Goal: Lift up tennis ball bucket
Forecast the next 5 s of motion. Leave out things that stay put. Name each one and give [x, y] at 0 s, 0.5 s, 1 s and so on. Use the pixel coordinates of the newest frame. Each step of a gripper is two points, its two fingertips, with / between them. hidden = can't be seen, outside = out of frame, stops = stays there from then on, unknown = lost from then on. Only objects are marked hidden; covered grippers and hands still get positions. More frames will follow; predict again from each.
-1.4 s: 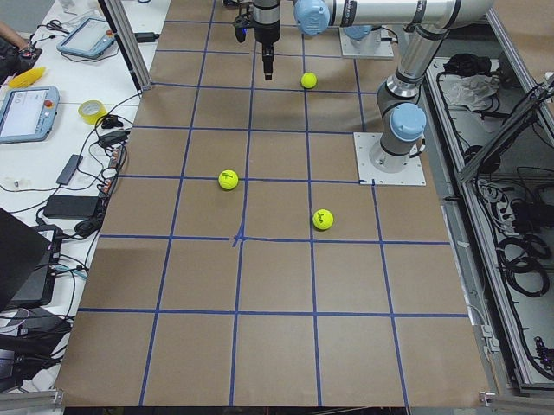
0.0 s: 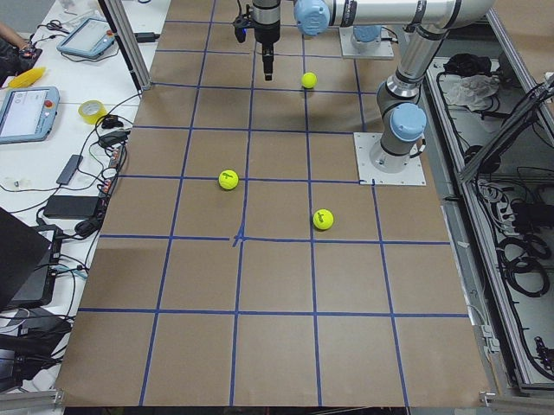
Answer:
clear tennis ball can: hidden hidden [228, 32] [237, 56] [243, 74] [245, 82] [247, 88] stops
left gripper: outside outside [218, 38]/[238, 38] [226, 64]/[247, 64] [231, 83]/[253, 83] [232, 91]/[255, 91] [230, 95]/[257, 95] outside outside outside outside
right gripper: [268, 80]/[268, 72] [268, 80]/[268, 72] [268, 80]/[268, 72] [268, 80]/[268, 72] [268, 81]/[268, 72] [267, 84]/[267, 75] [264, 91]/[264, 82] [262, 92]/[262, 83] [258, 93]/[258, 84] [250, 93]/[250, 84] [242, 93]/[242, 85]

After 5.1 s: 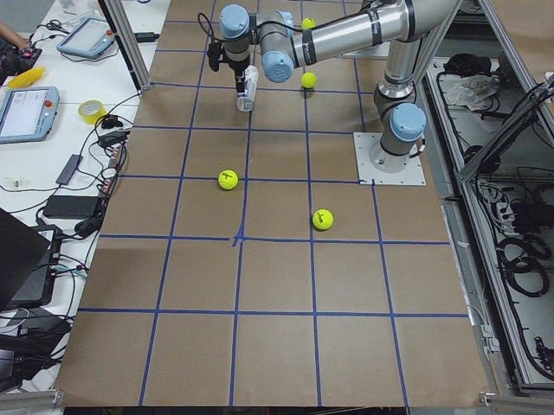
clear tennis ball can: [247, 88] [247, 88] [247, 88] [245, 87] [237, 82] [229, 77] [223, 81] [217, 87] stops
right gripper: [241, 93]/[241, 85] [243, 103]/[243, 94] [243, 107]/[243, 100] [242, 104]/[242, 99] [234, 86]/[234, 81] [227, 68]/[227, 62] [221, 66]/[221, 61] [216, 71]/[216, 66] [217, 74]/[217, 68] [222, 73]/[222, 67] [228, 71]/[227, 64]

